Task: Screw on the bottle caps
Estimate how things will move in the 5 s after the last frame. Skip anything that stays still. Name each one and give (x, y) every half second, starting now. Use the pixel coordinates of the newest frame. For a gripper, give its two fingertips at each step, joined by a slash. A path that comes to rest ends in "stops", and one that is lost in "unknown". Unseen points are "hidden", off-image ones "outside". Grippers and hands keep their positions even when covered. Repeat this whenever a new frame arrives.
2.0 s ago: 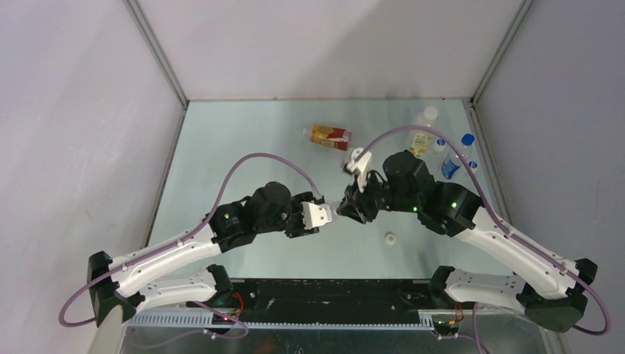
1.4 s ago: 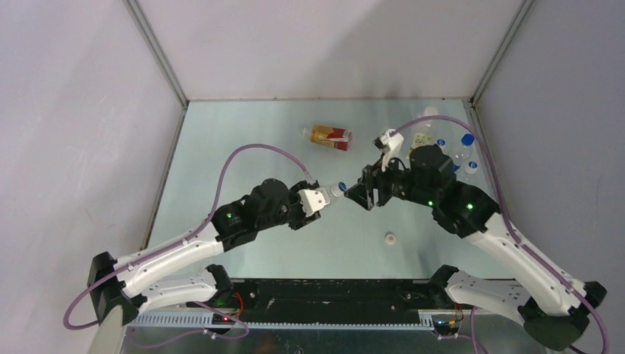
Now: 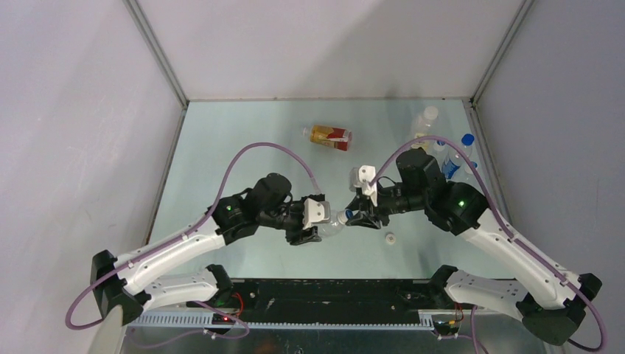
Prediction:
clear plastic bottle: (323, 226) (318, 211) (323, 222) (325, 229) (325, 228) (323, 208) (325, 216) (326, 224) (325, 225) (322, 217) (324, 202)
blue and white cap: (348, 214) hidden (350, 216) (351, 224) (350, 223) (348, 204) (350, 213) (353, 221) (352, 222) (348, 213) (348, 199)
robot's left gripper: (321, 222)/(321, 239) (313, 207)/(318, 223) (319, 220)/(320, 237) (324, 227)/(323, 244) (323, 229)/(322, 246) (315, 199)/(321, 215) (309, 198)/(314, 214) (322, 219)/(322, 237) (323, 221)/(322, 239) (314, 207)/(317, 224) (312, 193)/(320, 208)
robot's right gripper: (346, 221)/(346, 211) (341, 205)/(347, 203) (354, 215)/(362, 195) (356, 235)/(354, 212) (350, 227)/(349, 222) (348, 201)/(352, 199) (359, 217)/(366, 193) (357, 230)/(355, 206) (350, 229)/(348, 217) (343, 211)/(345, 203) (347, 190)/(354, 187)

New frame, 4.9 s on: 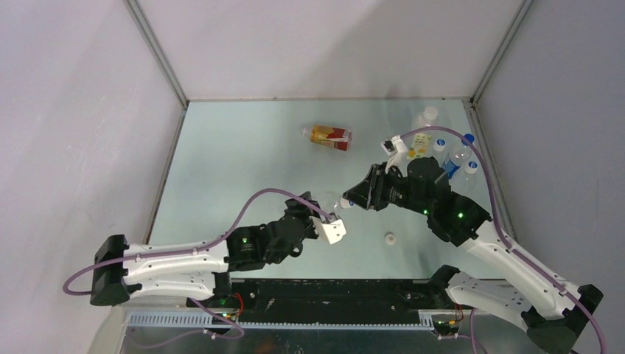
clear plastic bottle: (323, 203) (325, 199) (335, 192) (345, 185) (369, 175) (389, 171) (402, 168) stops
blue and white cap: (348, 202) (348, 189) (357, 180) (366, 170) (378, 161) hidden hidden hidden hidden hidden hidden
robot's left gripper: (311, 195)/(317, 209) (317, 193)/(327, 208) (327, 197)/(336, 211) (315, 184)/(334, 208) (272, 164)/(300, 179) (246, 161)/(276, 169) (248, 163)/(278, 171) (252, 162)/(281, 171) (254, 163)/(282, 172) (257, 165)/(286, 174) (264, 161)/(293, 159)
robot's right gripper: (345, 193)/(350, 192) (351, 192)/(363, 180) (338, 189)/(346, 182) (341, 180)/(347, 175) (389, 151)/(397, 149) (409, 149)/(418, 148) (408, 153)/(416, 152) (408, 153)/(416, 153) (405, 155)/(419, 155) (404, 152)/(427, 150) (410, 156)/(439, 153)

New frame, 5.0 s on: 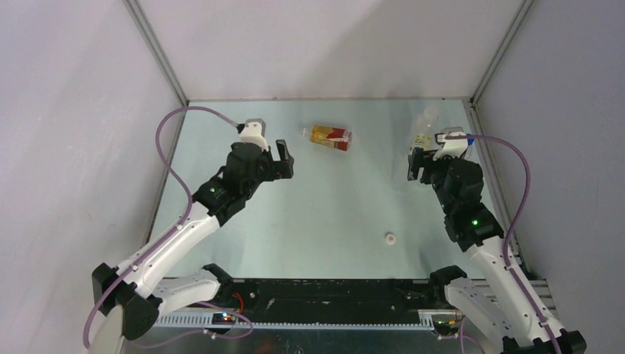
bottle with red and gold label: (328, 137) (328, 137) (328, 137) (327, 138) (310, 161) (302, 199) (297, 210) (294, 208) (275, 174) (264, 178) (269, 192)
robot's left gripper: (263, 160)/(292, 159) (285, 155)/(311, 145) (307, 144)/(327, 128) (314, 141)/(330, 125) (305, 164)/(320, 154) (288, 201)/(307, 207) (283, 211)/(304, 220) (285, 212)/(303, 218) (268, 179)/(287, 187) (256, 179)/(275, 190) (265, 186)/(283, 201)
robot's right gripper: (411, 155)/(438, 152) (412, 168)/(444, 165) (415, 178)/(447, 174) (409, 186)/(441, 179) (405, 188)/(435, 179) (391, 206)/(416, 200) (388, 214)/(412, 213) (386, 221)/(412, 224) (381, 231)/(406, 233) (379, 237)/(398, 238) (381, 237)/(396, 238)

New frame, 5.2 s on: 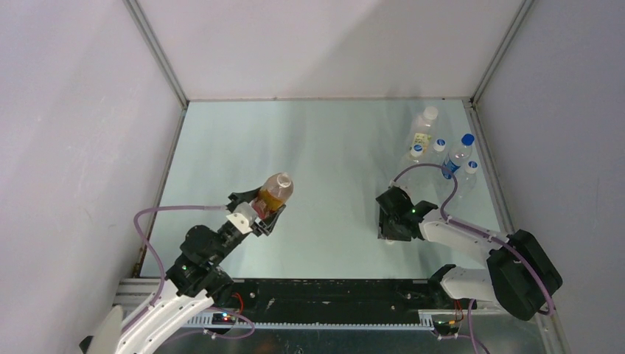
bottle with red and gold label: (272, 197) (279, 202) (290, 209) (301, 216) (305, 220) (306, 221) (307, 222) (308, 224) (309, 224) (308, 216) (307, 208)
white cap: (390, 239) (387, 241) (369, 228) (352, 214) (340, 216) (334, 218) (332, 220) (332, 222) (331, 222) (329, 210) (325, 199)
robot's left gripper: (268, 187)/(285, 204) (278, 190)/(293, 209) (292, 199)/(302, 221) (302, 204)/(308, 227) (304, 207)/(309, 230) (304, 208)/(308, 232) (305, 211)/(309, 235) (313, 221)/(312, 245) (311, 213)/(314, 236) (308, 206)/(315, 228) (304, 198)/(315, 217)
robot's right gripper: (381, 236)/(394, 237) (382, 239)/(390, 239) (365, 221)/(371, 218) (346, 211)/(349, 202) (338, 219)/(338, 208) (333, 220)/(332, 209) (329, 225)/(328, 214) (335, 235)/(332, 225) (330, 225)/(329, 215) (324, 213)/(328, 205) (323, 194)/(330, 192)

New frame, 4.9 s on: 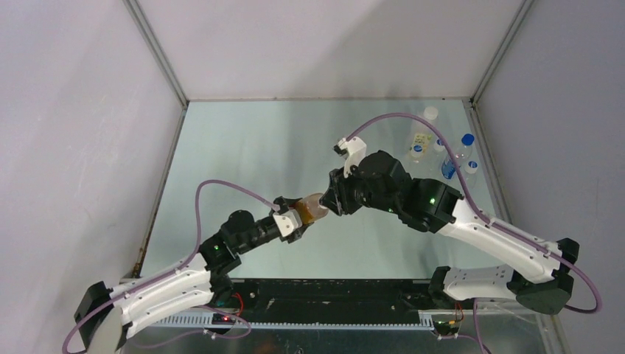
bottle with red and gold label: (306, 210) (309, 203) (305, 201) (309, 211) (316, 223) (317, 226) (316, 224) (312, 210) (312, 202) (318, 218) (319, 224)
white cap: (324, 201) (325, 193) (320, 189) (328, 203) (336, 219) (337, 222) (337, 221) (334, 206) (331, 197) (338, 215) (340, 222)
robot's left gripper: (305, 201)/(314, 220) (301, 195)/(314, 212) (295, 191)/(309, 208) (308, 203)/(314, 224) (315, 216)/(317, 238) (317, 218)/(317, 241) (316, 219)/(317, 241) (306, 200)/(314, 221) (301, 193)/(311, 212) (312, 211)/(315, 233) (316, 217)/(316, 239)
robot's right gripper: (322, 200)/(328, 195) (325, 188)/(333, 188) (327, 190)/(347, 180) (345, 221)/(350, 195) (344, 230)/(343, 209) (342, 230)/(340, 213) (338, 228)/(337, 216) (332, 207)/(338, 201) (331, 201)/(351, 187) (343, 226)/(346, 199) (340, 230)/(340, 210)

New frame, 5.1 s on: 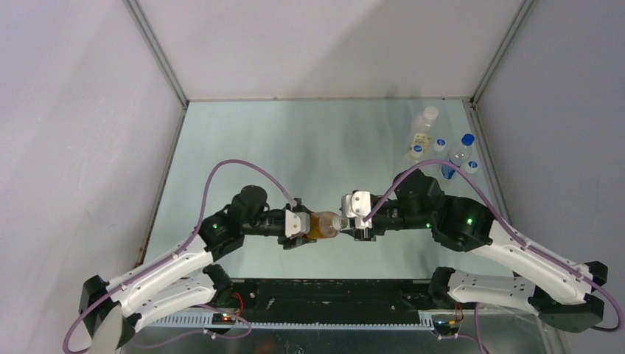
bottle with red and gold label: (319, 225) (317, 217) (316, 209) (318, 211) (321, 222) (321, 222) (317, 206) (316, 203) (323, 224) (321, 223) (320, 215)
white cap: (340, 223) (338, 213) (336, 204) (336, 206) (340, 220) (341, 219) (336, 204) (330, 197) (341, 219) (340, 219) (339, 212)
robot's left gripper: (316, 217)/(316, 240) (316, 213)/(318, 236) (309, 196)/(317, 217) (313, 210)/(317, 231) (318, 218)/(319, 240) (318, 216)/(319, 238) (308, 197)/(318, 215) (307, 193)/(315, 213) (319, 218)/(320, 240) (319, 221)/(319, 242) (312, 205)/(319, 225)
robot's right gripper: (340, 230)/(340, 211) (339, 222)/(340, 213) (334, 198)/(340, 194) (344, 221)/(350, 197) (343, 232)/(343, 210) (340, 219)/(340, 217) (340, 201)/(344, 201) (346, 205)/(361, 182) (342, 224)/(343, 204) (339, 226)/(339, 216) (337, 211)/(344, 207)

